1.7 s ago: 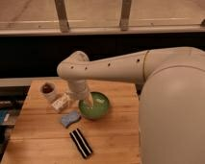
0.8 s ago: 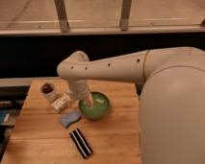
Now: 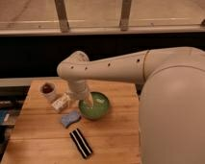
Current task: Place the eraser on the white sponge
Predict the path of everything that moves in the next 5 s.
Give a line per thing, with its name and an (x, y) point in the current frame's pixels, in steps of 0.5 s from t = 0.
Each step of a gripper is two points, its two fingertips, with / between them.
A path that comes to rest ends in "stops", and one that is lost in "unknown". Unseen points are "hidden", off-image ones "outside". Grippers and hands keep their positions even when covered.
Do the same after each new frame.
black eraser with white stripes: (81, 144) (81, 144) (81, 144) (81, 144) (81, 144) (81, 144) (81, 144) (80, 144) (79, 145) (78, 146) (77, 146)
robot's right gripper: (73, 108)/(92, 106) (69, 112)/(89, 109) (67, 121)/(87, 117) (66, 135)/(85, 130) (66, 135)/(85, 130) (67, 138)/(86, 132) (68, 141)/(86, 135) (72, 141)/(82, 138) (76, 139)/(77, 139) stops

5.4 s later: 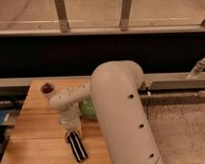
black eraser with white stripes: (77, 146) (77, 146) (77, 146) (77, 146) (77, 146) (77, 146) (77, 146) (77, 146) (77, 146) (76, 144) (73, 137)
robot's right gripper: (77, 139)/(78, 138) (77, 139)/(78, 139) (76, 139)/(78, 139) (76, 139)/(78, 139) (76, 139)/(78, 139) (76, 139)/(78, 139) (76, 139)/(78, 139) (76, 139)/(78, 139) (76, 138)/(78, 138) (76, 137)/(77, 136) (72, 129)/(74, 129)

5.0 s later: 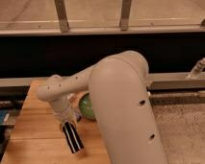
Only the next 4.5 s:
black eraser with white stripes: (73, 137) (66, 126) (65, 121) (66, 118) (66, 118) (67, 118) (68, 117) (68, 115) stops
robot's right gripper: (72, 129)/(74, 129) (66, 118)/(67, 118) (64, 113)/(66, 113) (65, 110)/(66, 110) (65, 110)/(66, 110) (66, 110)/(67, 110) (68, 110)/(70, 109) (67, 108)/(68, 108) (67, 109)/(69, 108) (61, 111)/(74, 107)

